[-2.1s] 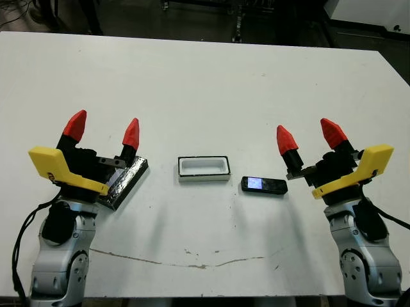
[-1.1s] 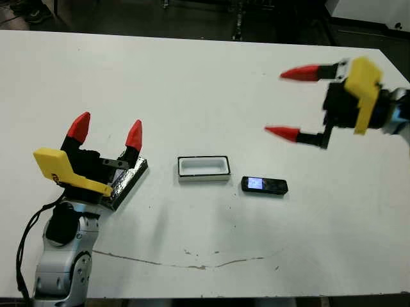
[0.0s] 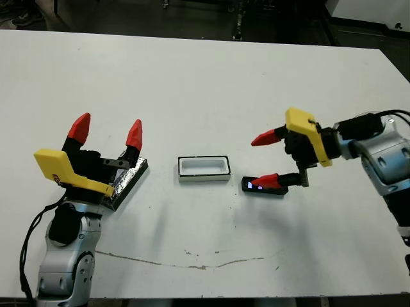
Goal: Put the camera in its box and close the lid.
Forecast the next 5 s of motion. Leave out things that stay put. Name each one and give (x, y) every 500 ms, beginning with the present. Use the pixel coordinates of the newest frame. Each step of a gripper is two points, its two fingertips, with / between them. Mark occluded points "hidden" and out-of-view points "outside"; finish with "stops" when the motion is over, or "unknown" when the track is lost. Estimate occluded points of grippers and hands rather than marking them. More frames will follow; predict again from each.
small black camera: (265, 185) (265, 185) (265, 185) (265, 185) (265, 163) (265, 140) (235, 112) (207, 139) (205, 148) (208, 150) (205, 153)
right gripper: (251, 182)/(251, 144) (250, 185)/(250, 153) (249, 188)/(249, 162) (247, 191)/(247, 171) (247, 164)/(250, 150) (247, 137)/(252, 129) (218, 107)/(225, 94) (190, 138)/(195, 125) (187, 148)/(192, 135) (190, 150)/(195, 137) (188, 153)/(192, 141)

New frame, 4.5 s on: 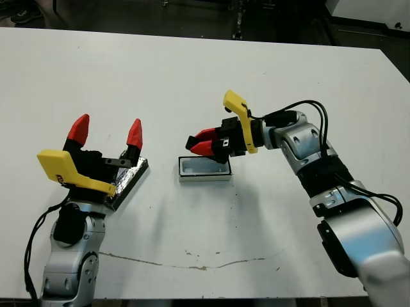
small black camera: (208, 150) (205, 153) (204, 155) (204, 156) (206, 158) (209, 159) (209, 160) (209, 162) stops
right gripper: (190, 150)/(195, 137) (188, 153)/(192, 141) (186, 157)/(190, 143) (186, 159)/(189, 146) (190, 160)/(192, 146) (193, 161)/(194, 147) (194, 163)/(194, 148) (193, 166)/(193, 152) stops

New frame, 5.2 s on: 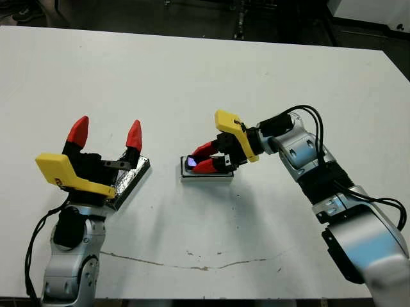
left gripper: (86, 116)/(138, 120) (86, 116)/(138, 120) (86, 116)/(138, 121) (86, 117)/(138, 121) (86, 117)/(138, 122) (79, 112)/(134, 121) (81, 114)/(133, 131) (89, 121)/(134, 145) (103, 133)/(137, 159) (112, 144)/(144, 171) (115, 152)/(145, 177)
right gripper: (192, 169)/(192, 155) (191, 171)/(191, 156) (190, 171)/(191, 157) (199, 181)/(196, 155) (207, 177)/(205, 143) (233, 138)/(245, 103) (274, 137)/(299, 119) (303, 144)/(328, 139) (311, 147)/(318, 145) (311, 149)/(315, 148) (309, 151)/(313, 149)

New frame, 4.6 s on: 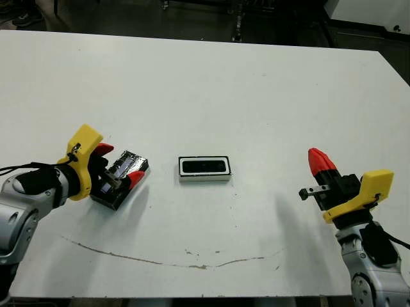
glossy black box lid: (119, 180) (119, 180) (119, 180) (119, 179) (119, 178) (128, 150) (142, 149) (157, 156) (170, 162) (178, 165) (186, 166)
left gripper: (113, 148)/(144, 173) (115, 153)/(145, 178) (115, 156)/(142, 180) (115, 159)/(138, 181) (115, 162)/(134, 183) (122, 135)/(144, 155) (138, 134)/(156, 156) (156, 141)/(169, 165) (173, 147)/(181, 173) (181, 150)/(188, 176) (190, 151)/(196, 179)

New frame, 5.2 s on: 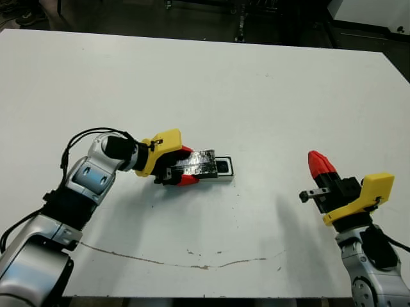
glossy black box lid: (188, 167) (198, 166) (208, 166) (210, 168) (213, 169) (212, 169) (202, 168) stops
left gripper: (193, 151)/(199, 180) (202, 151)/(209, 179) (211, 151)/(218, 178) (213, 151)/(220, 180) (215, 152)/(222, 182) (213, 147)/(222, 182) (197, 148)/(208, 185) (160, 152)/(173, 186) (115, 115)/(145, 139) (167, 111)/(187, 123) (208, 134)/(213, 137)

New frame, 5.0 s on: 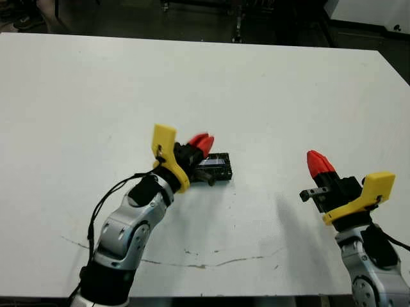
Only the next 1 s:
left gripper: (208, 134)/(213, 137) (208, 153)/(211, 155) (207, 169)/(210, 171)

